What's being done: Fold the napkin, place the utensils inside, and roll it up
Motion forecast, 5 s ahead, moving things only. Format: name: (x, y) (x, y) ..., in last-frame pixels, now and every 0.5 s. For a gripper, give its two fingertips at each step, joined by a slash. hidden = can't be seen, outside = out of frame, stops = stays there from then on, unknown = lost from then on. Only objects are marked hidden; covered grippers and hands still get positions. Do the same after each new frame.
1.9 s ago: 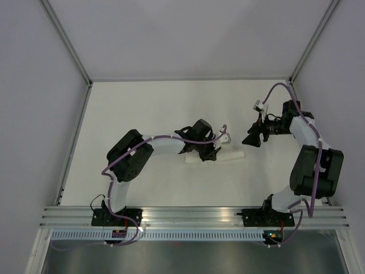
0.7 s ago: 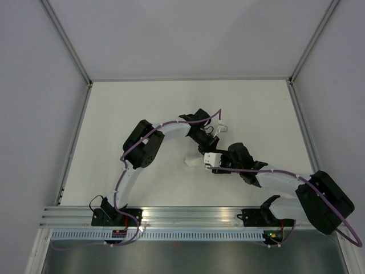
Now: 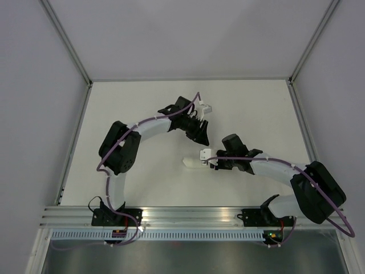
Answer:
robot's left gripper: (204, 142)/(209, 145) (183, 137)/(189, 140) (197, 151)/(204, 159) (207, 157)/(210, 168) (211, 160)/(211, 164) (212, 163)/(212, 163) (213, 163)/(213, 163) (213, 161)/(213, 161) (214, 160)/(214, 160) (213, 163)/(213, 163) (213, 164)/(213, 164)
robot's right gripper: (217, 164)/(217, 160) (216, 164)/(216, 160) (216, 162)/(216, 159) (216, 162)/(216, 160) (215, 165)/(215, 162) (216, 168)/(216, 161) (224, 157)/(225, 149) (238, 144)/(243, 133) (226, 165)/(230, 149) (221, 166)/(224, 151) (220, 168)/(221, 156)

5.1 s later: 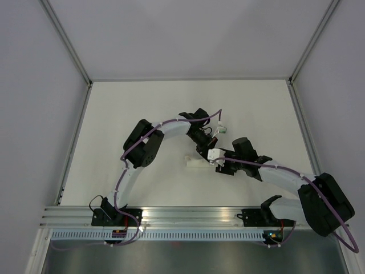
rolled white napkin: (214, 163) (212, 162) (211, 162) (210, 161) (210, 160) (210, 159) (210, 159) (212, 158) (215, 155) (216, 149) (210, 141)
robot's left gripper: (213, 164)/(213, 164) (210, 160)/(212, 162) (194, 139)/(198, 142) (184, 140)/(189, 144) (198, 157)/(202, 164) (208, 159)/(210, 170) (211, 157)/(212, 165) (213, 160)/(213, 165) (216, 155)/(217, 160) (215, 145)/(219, 149) (206, 139)/(212, 141)
robot's right gripper: (220, 168)/(221, 158) (218, 165)/(219, 160) (217, 165)/(216, 161) (217, 164)/(217, 160) (217, 163)/(216, 160) (217, 163)/(216, 160) (217, 163)/(216, 161) (217, 163)/(217, 154) (228, 131)/(235, 123) (253, 118)/(263, 112) (253, 120)/(264, 114)

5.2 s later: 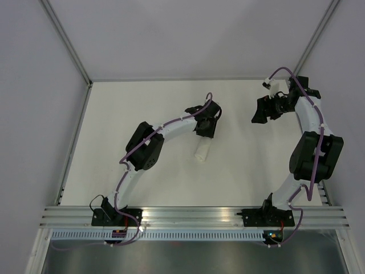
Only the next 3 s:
rolled white napkin: (207, 138) (206, 132) (205, 130) (203, 130) stops
robot's left gripper: (205, 136)/(211, 138) (203, 132)/(209, 132) (201, 130)/(210, 128) (199, 129)/(209, 128) (197, 133)/(209, 131) (195, 128)/(207, 128) (170, 113)/(184, 112)
robot's right gripper: (253, 121)/(263, 115) (252, 122)/(261, 117) (251, 126)/(260, 121) (251, 127)/(260, 122) (251, 130)/(260, 124) (251, 130)/(260, 124) (255, 124)/(266, 119)

